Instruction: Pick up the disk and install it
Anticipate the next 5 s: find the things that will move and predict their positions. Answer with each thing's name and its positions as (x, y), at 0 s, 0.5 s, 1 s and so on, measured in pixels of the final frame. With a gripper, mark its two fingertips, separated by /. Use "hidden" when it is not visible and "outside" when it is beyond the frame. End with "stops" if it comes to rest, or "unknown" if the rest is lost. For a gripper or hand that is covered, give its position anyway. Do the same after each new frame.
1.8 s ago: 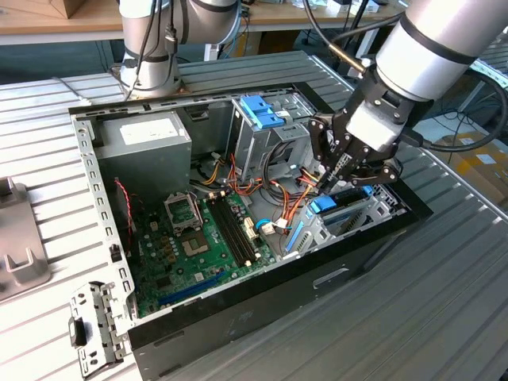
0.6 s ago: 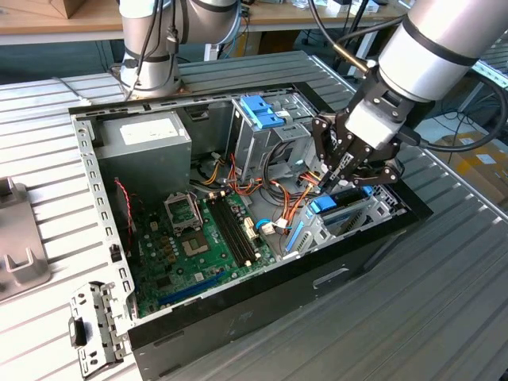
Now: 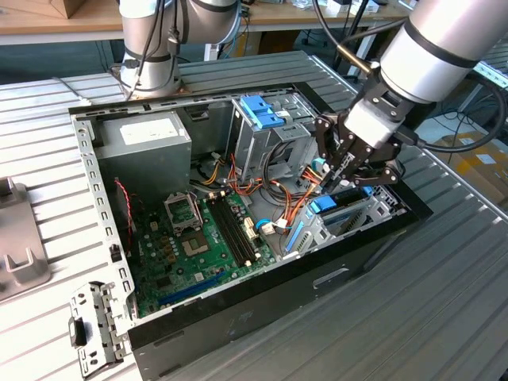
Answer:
multicolored power cable with black connector: (314, 180) (315, 179) (317, 178) (319, 177) (321, 176) (322, 175) (324, 174) (325, 174) (327, 173) stops
gripper: (328, 182)/(332, 185) (329, 182)/(333, 185) (331, 182)/(335, 185) (333, 181)/(336, 184) (334, 181)/(338, 184) (335, 181)/(339, 184) (337, 180)/(340, 183) (339, 179)/(342, 183) (341, 178)/(344, 182) stops

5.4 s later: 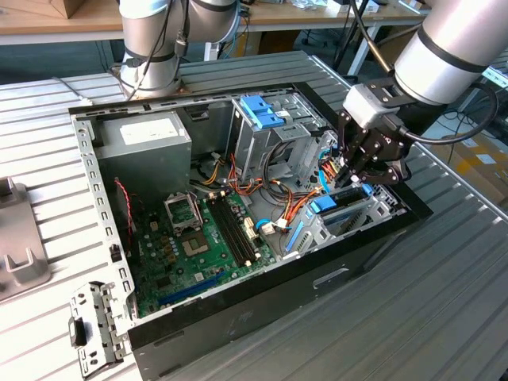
gripper: (343, 178)/(346, 181) (344, 178)/(346, 181) (348, 180)/(350, 183) (351, 179)/(354, 183) (355, 183)/(358, 187) stops

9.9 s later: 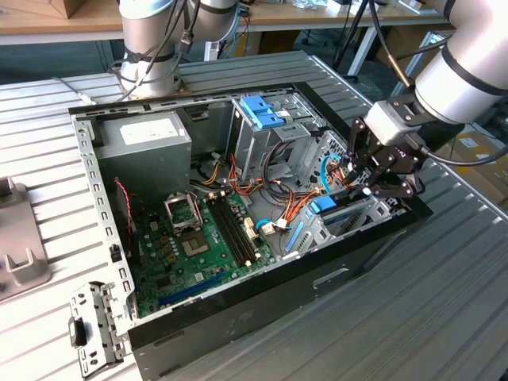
gripper: (352, 184)/(358, 193) (351, 181)/(360, 195) (356, 172)/(366, 186) (358, 172)/(365, 182) (366, 175)/(366, 176) (371, 173)/(371, 174) (371, 173)/(371, 174) (371, 173)/(371, 174) (371, 173)/(371, 174) (366, 171)/(366, 172) (361, 169)/(361, 169)

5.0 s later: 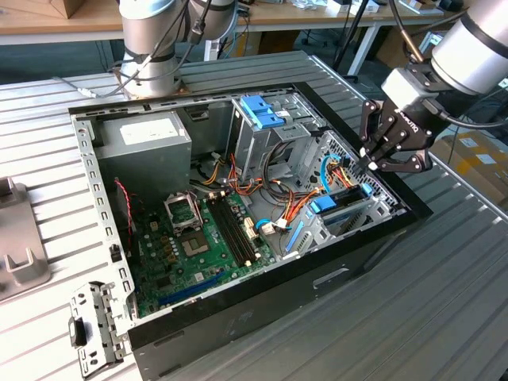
gripper: (361, 169)/(361, 169) (361, 169)/(361, 169) (359, 166)/(363, 173) (356, 162)/(366, 176) (357, 159)/(367, 173) (358, 155)/(368, 168) (355, 151)/(365, 164) (350, 148)/(359, 161) (344, 150)/(353, 164) (343, 152)/(352, 165) (345, 155)/(349, 162)

